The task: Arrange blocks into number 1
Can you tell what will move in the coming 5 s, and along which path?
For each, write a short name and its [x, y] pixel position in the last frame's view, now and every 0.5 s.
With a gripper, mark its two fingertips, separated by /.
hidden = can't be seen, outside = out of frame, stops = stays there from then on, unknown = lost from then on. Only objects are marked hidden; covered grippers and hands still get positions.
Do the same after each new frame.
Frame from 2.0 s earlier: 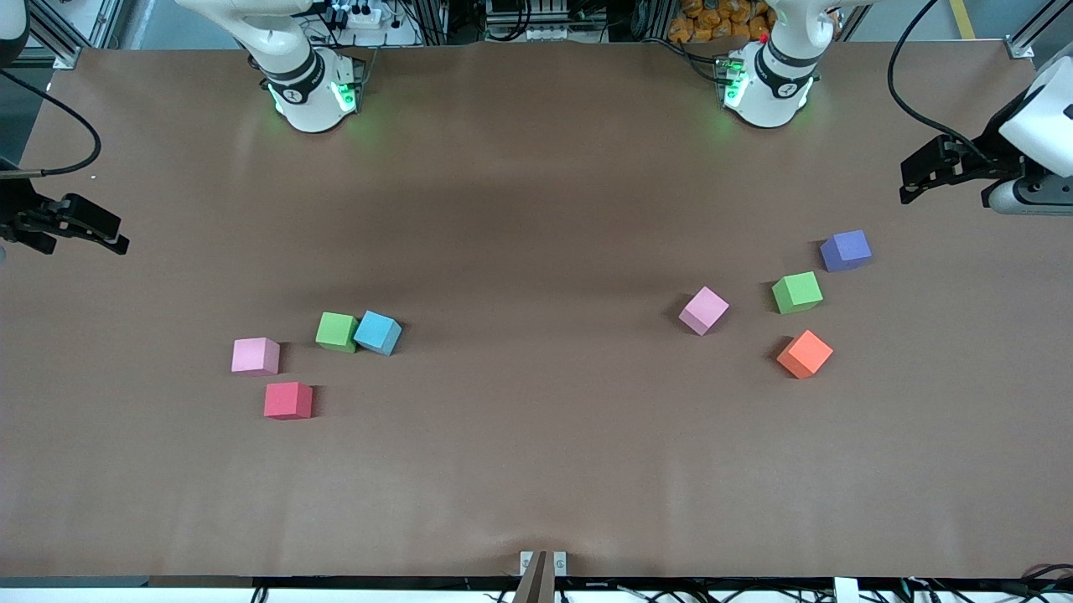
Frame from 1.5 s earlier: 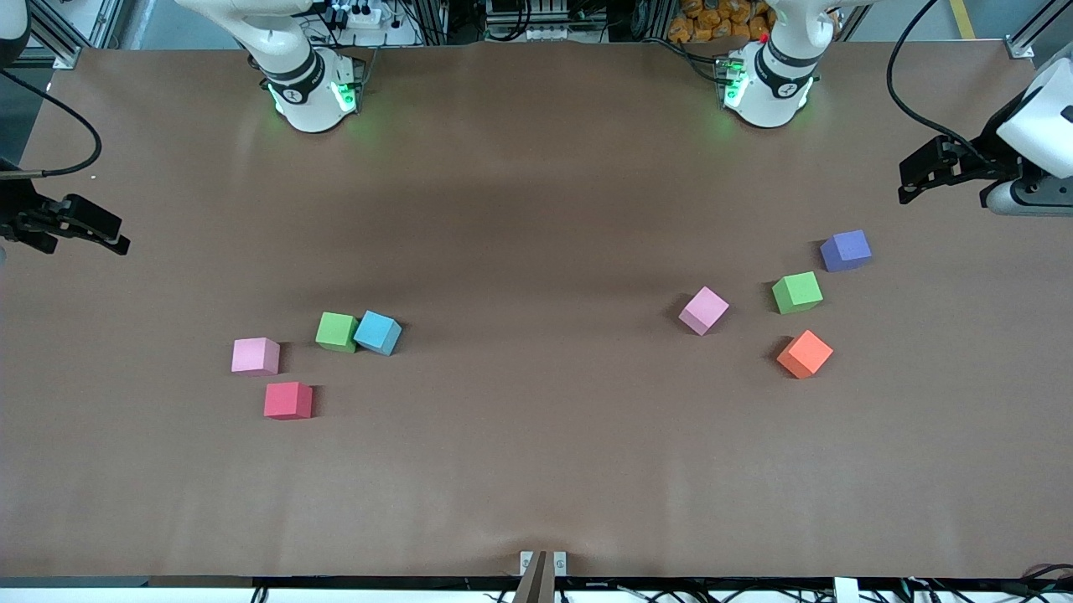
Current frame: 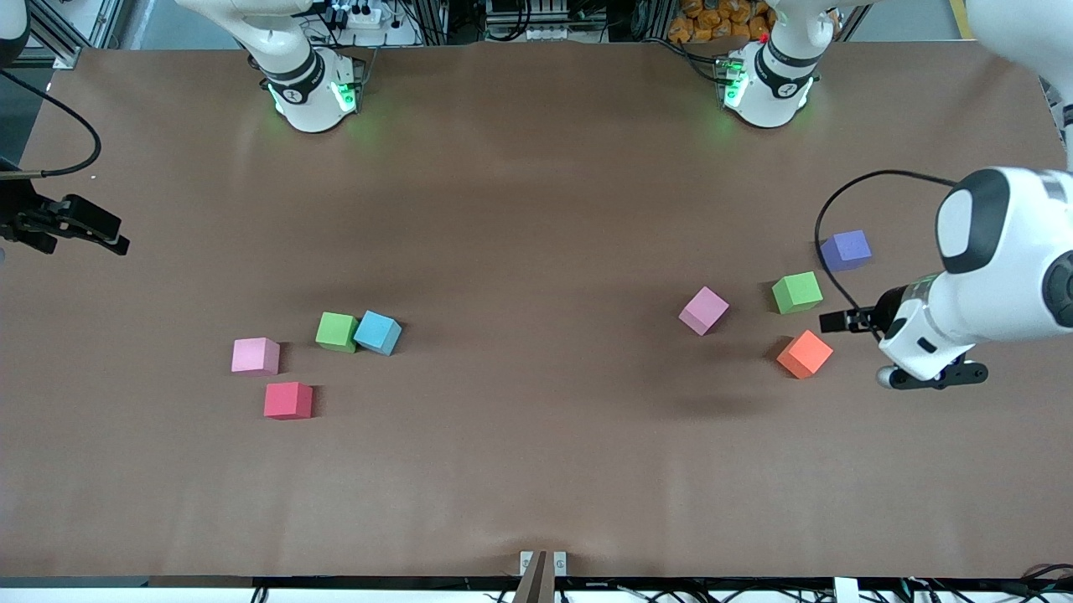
robot's left gripper: [824, 327]/[877, 322] [798, 349]/[845, 338] [782, 347]/[824, 332] [803, 347]/[841, 327] [802, 357]/[836, 332] [809, 368]/[838, 338] [818, 383]/[836, 346] [826, 389]/[832, 347] [823, 391]/[826, 349] stops
robot's right gripper: [59, 249]/[126, 250] [62, 249]/[129, 250] [67, 250]/[133, 250] [94, 263]/[159, 261] [166, 325]/[224, 321] [212, 379]/[262, 377] [226, 390]/[273, 392] [246, 396]/[291, 398] [257, 396]/[301, 398] [270, 398]/[308, 401] [276, 399]/[304, 401]

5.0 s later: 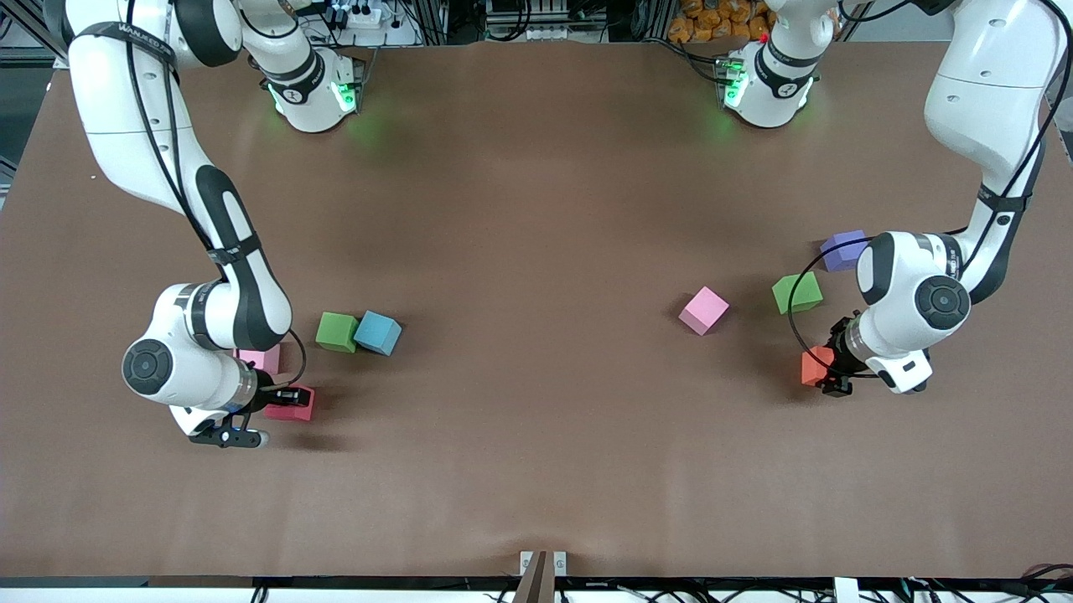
red block: [290, 404] [275, 413] [302, 394] [389, 336] [475, 277] [525, 244] [528, 238] stops
orange block: [820, 367] [820, 369] [820, 368] [822, 363] [823, 357] [823, 355] [789, 357] [734, 345] [707, 316] [691, 293] hidden
robot's left gripper: [822, 386]/[825, 353] [824, 385]/[825, 356] [821, 387]/[827, 359] [811, 374]/[828, 351] [816, 368]/[836, 347] [816, 367]/[837, 347] [784, 366]/[807, 349] [719, 350]/[747, 337] [714, 335]/[744, 326] [661, 271]/[693, 266] [578, 183]/[610, 180]
robot's right gripper: [276, 399]/[304, 401] [272, 409]/[302, 411] [268, 398]/[300, 400] [376, 330]/[408, 332] [483, 257]/[515, 258] [510, 237]/[540, 236] [514, 234]/[543, 234] [514, 226]/[543, 229] [507, 225]/[547, 228] [456, 246]/[501, 250] [334, 295]/[381, 296]

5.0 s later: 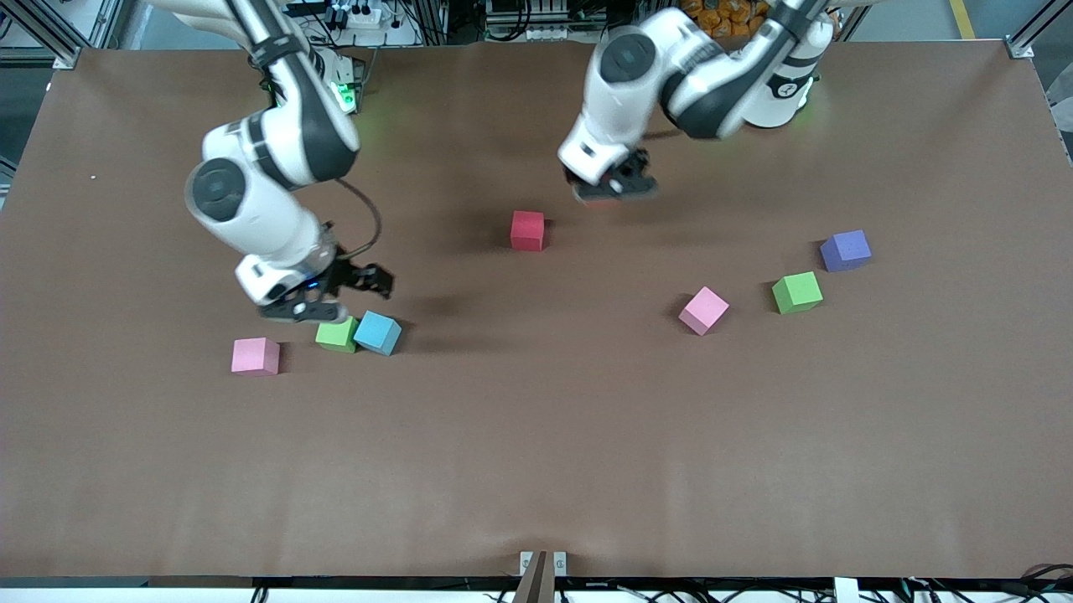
orange block: hidden [548, 132] [540, 148] [538, 171] [536, 187] [533, 190] [530, 192] [530, 196] stops
pink block: [255, 355] [255, 355] [255, 355] [255, 355] [255, 355] [255, 355] [253, 356] [252, 357] [234, 362] [225, 364] [242, 356]
robot's left gripper: [586, 190]/[617, 187] [532, 129]/[562, 130] [524, 147]/[552, 148] [521, 177]/[547, 176] [522, 189]/[549, 189] [515, 191]/[542, 192] [516, 192]/[543, 194] [517, 195]/[544, 197] [519, 200]/[545, 201] stops
robot's right gripper: [341, 291]/[389, 293] [271, 329]/[318, 335] [225, 370]/[271, 370] [212, 376]/[259, 372] [222, 377]/[267, 372] [223, 371]/[267, 368] [231, 367]/[271, 363] [240, 363]/[269, 360] [222, 374]/[253, 371] [205, 374]/[239, 369] [237, 361]/[271, 359]

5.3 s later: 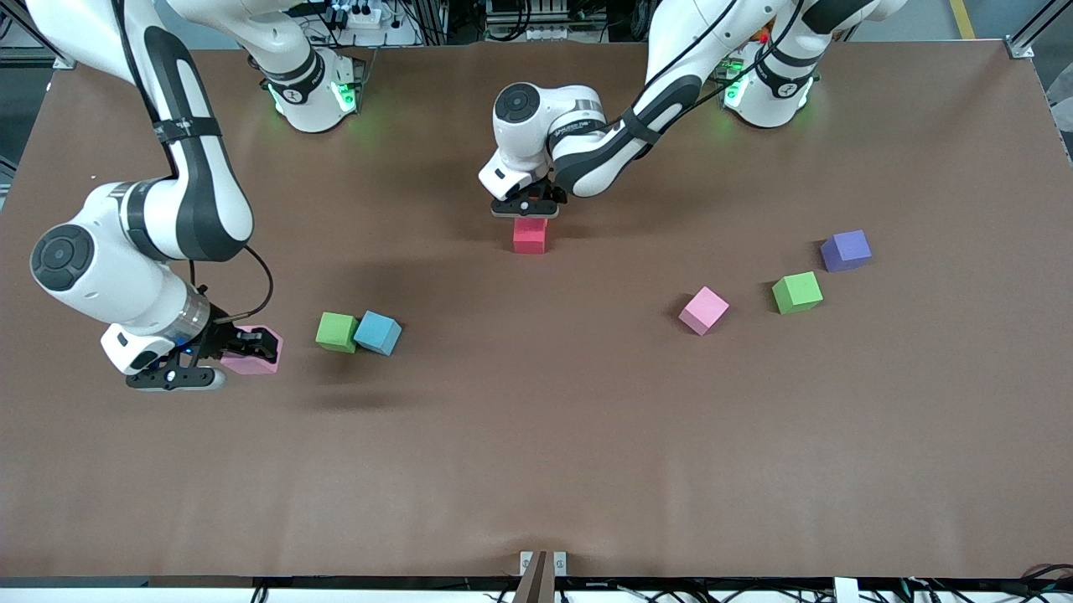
pink block: [253, 350] [274, 347] [354, 325] hidden hidden hidden hidden hidden hidden hidden hidden
pink block: [704, 310] [704, 310] [704, 310] [704, 310] [704, 310] [704, 310] [704, 310] [704, 310] [704, 310] [701, 312] [660, 315]
robot's left gripper: [513, 205]/[549, 206] [508, 204]/[549, 205] [542, 245]/[587, 234] [653, 319]/[691, 292] [712, 331]/[739, 296] [701, 325]/[725, 290] [687, 318]/[711, 283] [695, 318]/[718, 282] [696, 321]/[717, 285] [693, 325]/[711, 293] [683, 329]/[699, 305]
robot's right gripper: [239, 359]/[273, 358] [261, 355]/[294, 356] [341, 335]/[374, 336] [418, 303]/[449, 305] [500, 263]/[530, 266] [513, 261]/[542, 264] [510, 262]/[539, 265] [514, 258]/[542, 260] [510, 257]/[544, 260] [506, 263]/[548, 266] [445, 301]/[490, 308]

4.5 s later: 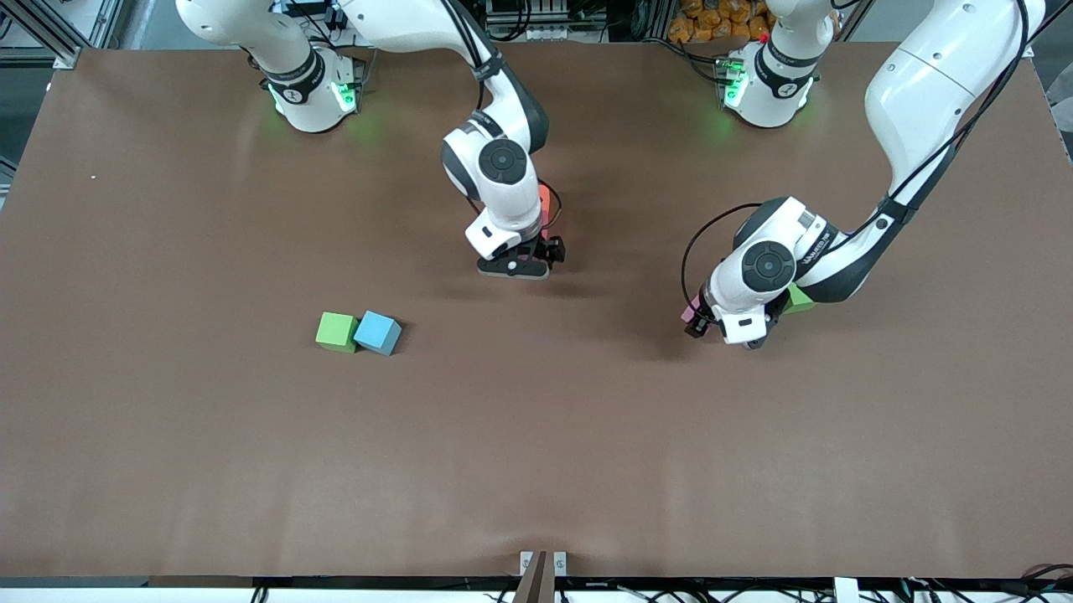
pink block: [704, 312] [663, 315] [622, 318] [586, 317] [566, 305] [546, 293] [538, 286] [533, 285] stops
robot's left gripper: [692, 325]/[711, 292] [687, 328]/[701, 303] [617, 324]/[642, 309] [556, 319]/[585, 312] [533, 305]/[561, 300] [523, 294]/[551, 290] [517, 289]/[546, 286] [515, 286]/[543, 283] [512, 283]/[541, 280] [510, 281]/[538, 278] [503, 282]/[545, 278]
robot's right gripper: [507, 261]/[548, 264] [453, 297]/[498, 304] [340, 335]/[387, 345] [265, 350]/[312, 356] [258, 350]/[305, 353] [274, 343]/[319, 344] [296, 338]/[339, 339] [308, 335]/[348, 336] stops

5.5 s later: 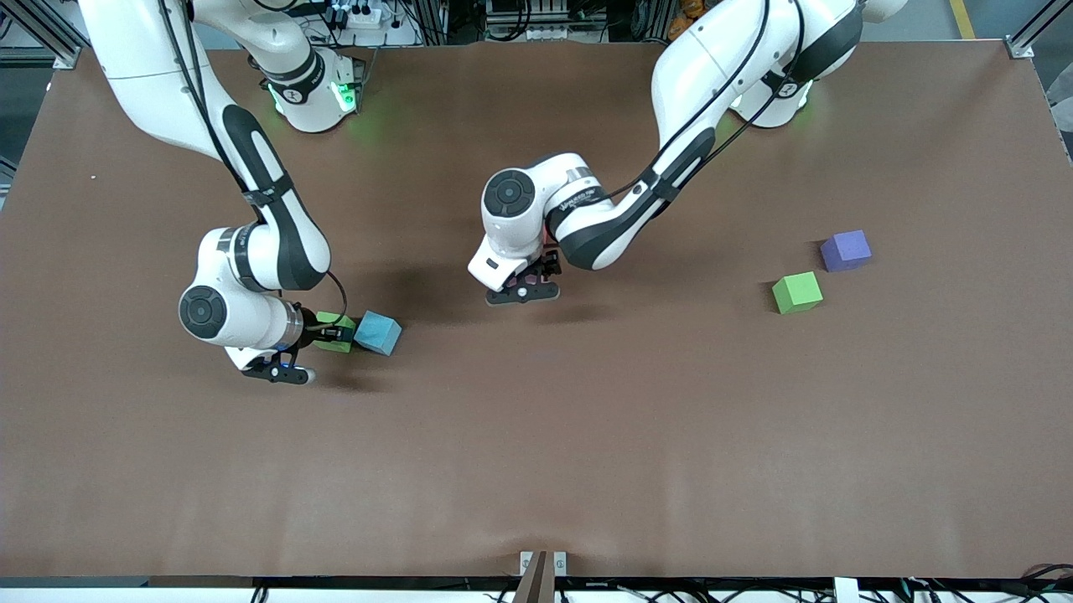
green block: [332, 332] [327, 342] [369, 339] [435, 334] [487, 331] [513, 329] [522, 326] [526, 318] stops
robot's left gripper: [498, 282]/[542, 277] [527, 291]/[574, 281] [622, 339]/[673, 323] [758, 365]/[811, 342] [833, 361]/[886, 335] [825, 357]/[877, 332] [822, 355]/[874, 330] [815, 316]/[868, 292] [819, 289]/[875, 269] [827, 272]/[887, 256] [858, 246]/[921, 230]
robot's right gripper: [319, 332]/[346, 335] [313, 341]/[341, 344] [350, 332]/[380, 333] [417, 326]/[449, 326] [477, 329]/[507, 326] [500, 327]/[529, 325] [507, 326]/[536, 324] [513, 318]/[540, 316] [510, 309]/[538, 307] [504, 308]/[543, 305] [488, 319]/[533, 318]

